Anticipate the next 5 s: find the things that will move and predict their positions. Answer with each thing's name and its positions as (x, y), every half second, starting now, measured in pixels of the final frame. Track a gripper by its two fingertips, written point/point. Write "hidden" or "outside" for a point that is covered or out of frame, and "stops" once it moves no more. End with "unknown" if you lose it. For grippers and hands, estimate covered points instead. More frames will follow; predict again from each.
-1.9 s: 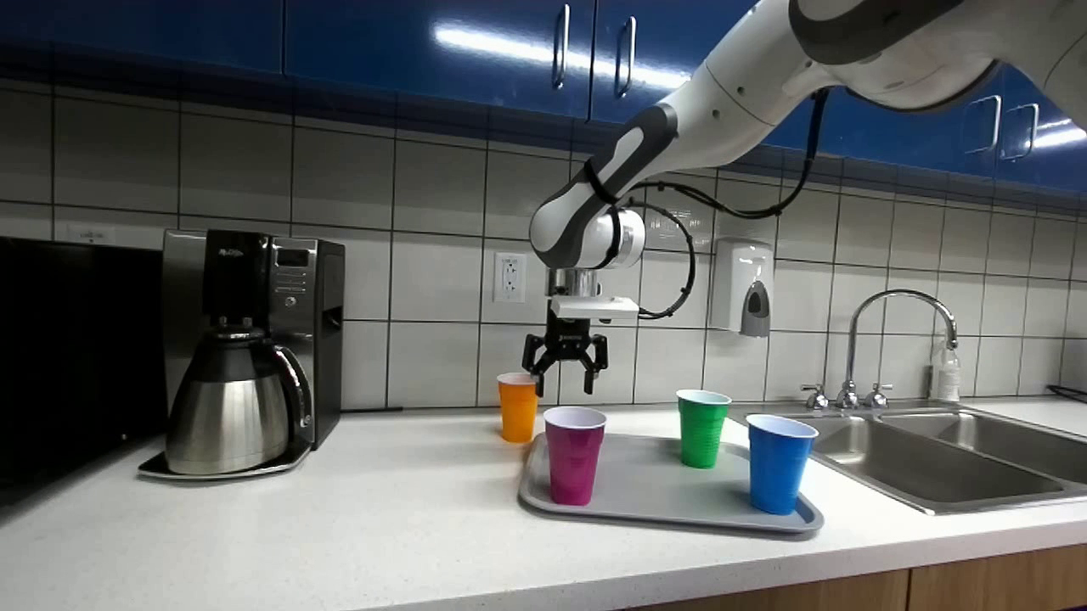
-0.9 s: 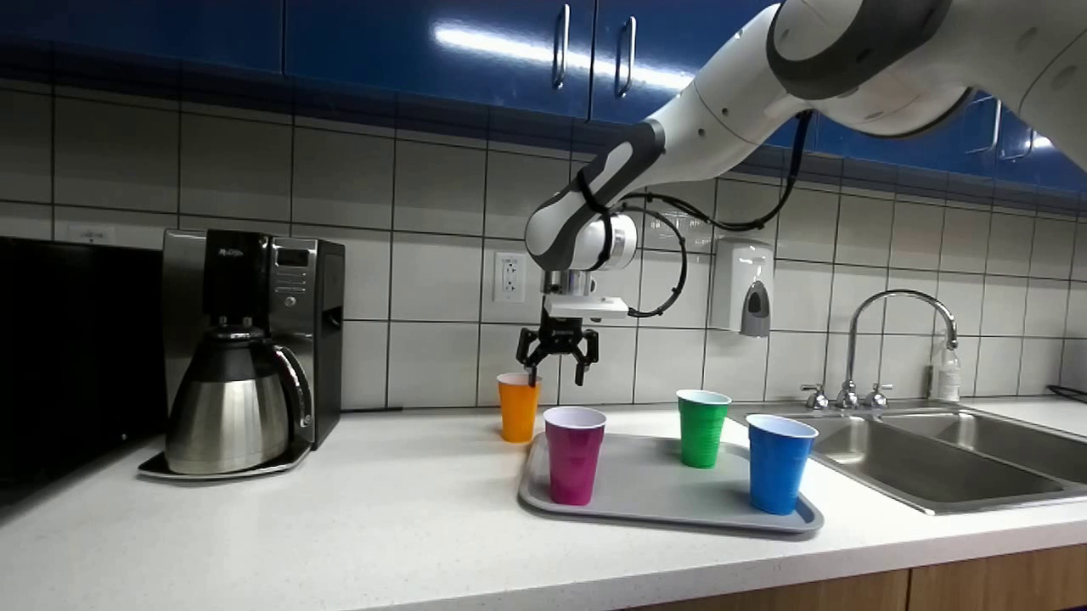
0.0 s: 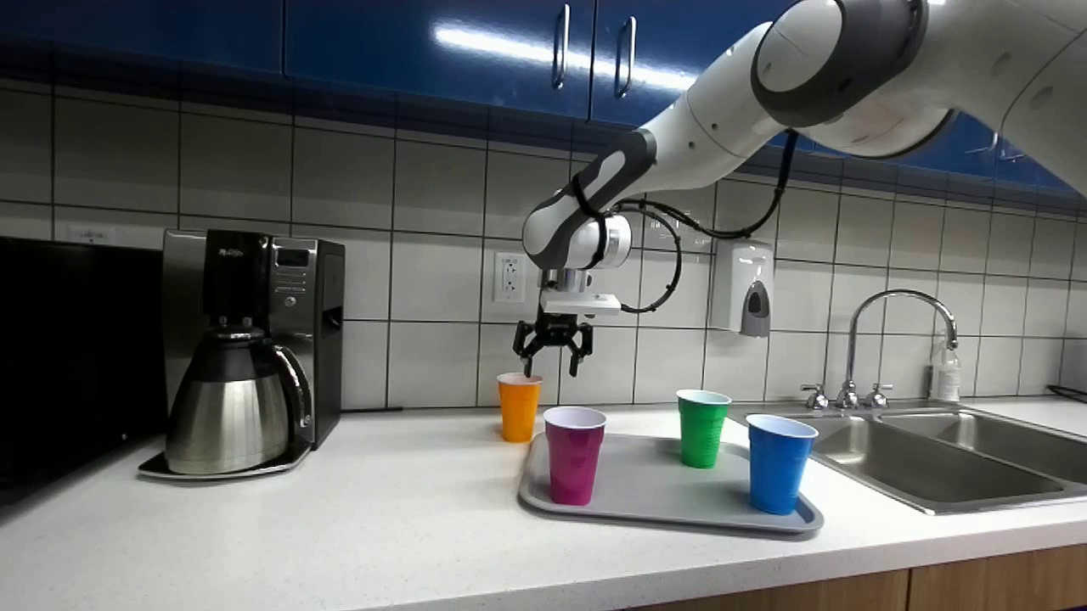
gripper: (571, 375)/(530, 377) (570, 376)/(529, 378) (571, 382)/(531, 385) (574, 388)/(535, 393) (568, 387)/(529, 392) (557, 391)/(531, 395) (542, 394)/(539, 394) (538, 392)/(536, 392) (535, 387)/(533, 387) (535, 383)/(533, 383) (536, 373)/(534, 374)

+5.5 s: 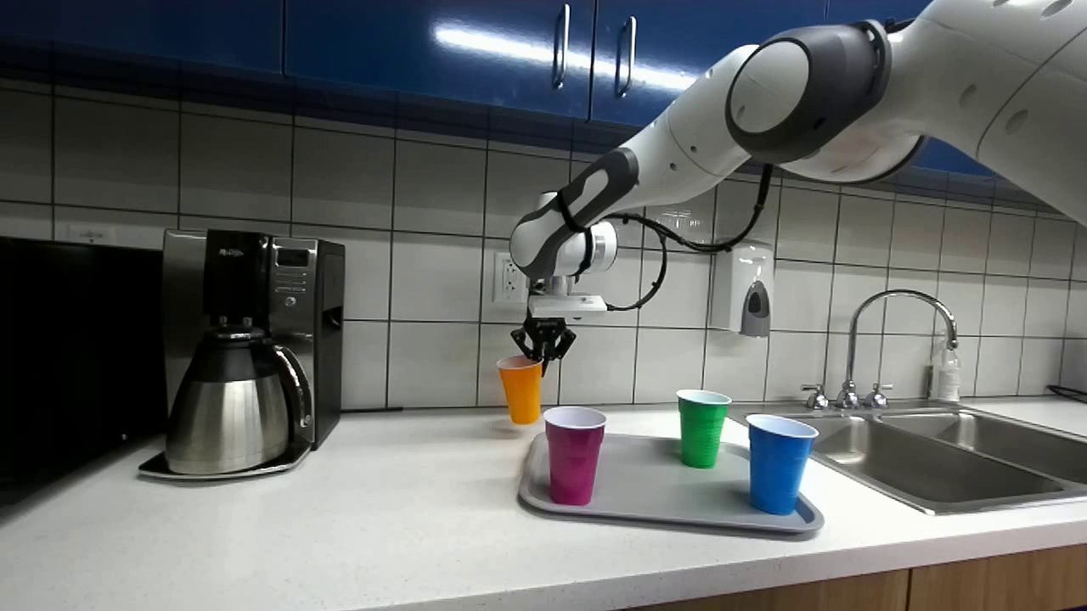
orange plastic cup: (521, 389) (534, 387) (543, 392) (556, 403) (569, 415) (574, 419) stops
gripper: (541, 376)/(539, 376) (555, 374)/(552, 374) (564, 377)/(562, 378) (582, 386)/(579, 387) (594, 399)/(591, 399) (595, 402)/(593, 402) (597, 403)/(594, 403) (601, 406)/(594, 407) (615, 403)/(582, 405) (620, 396)/(577, 398) (617, 373)/(574, 374)

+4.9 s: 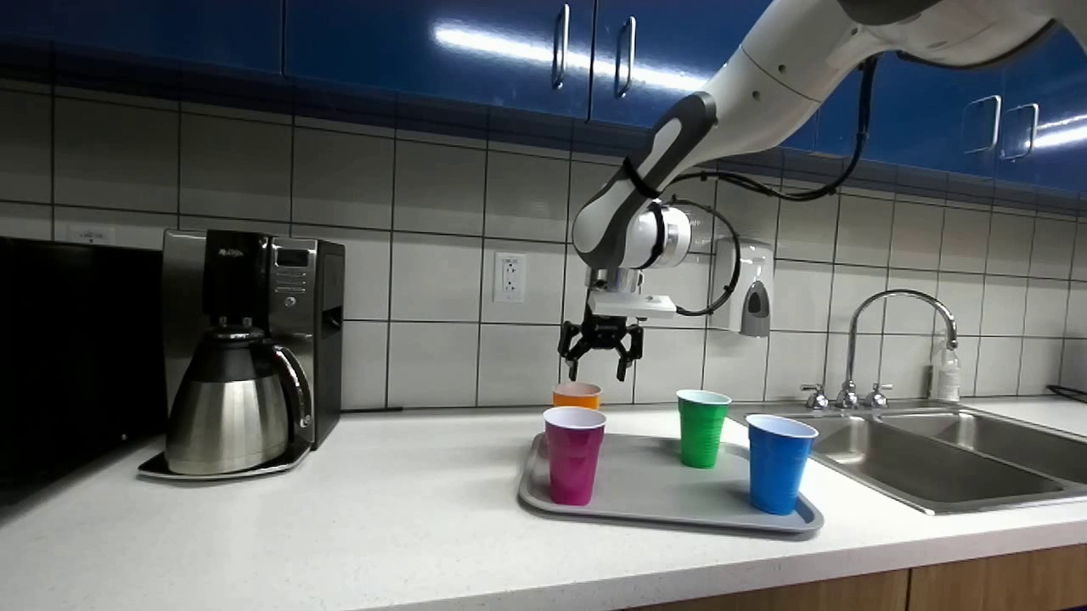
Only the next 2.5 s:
gripper: (618, 379)/(575, 381) (616, 364)/(573, 365) (625, 357)/(581, 359) (642, 352)/(597, 355) (660, 346)/(613, 350) (671, 339)/(622, 344)

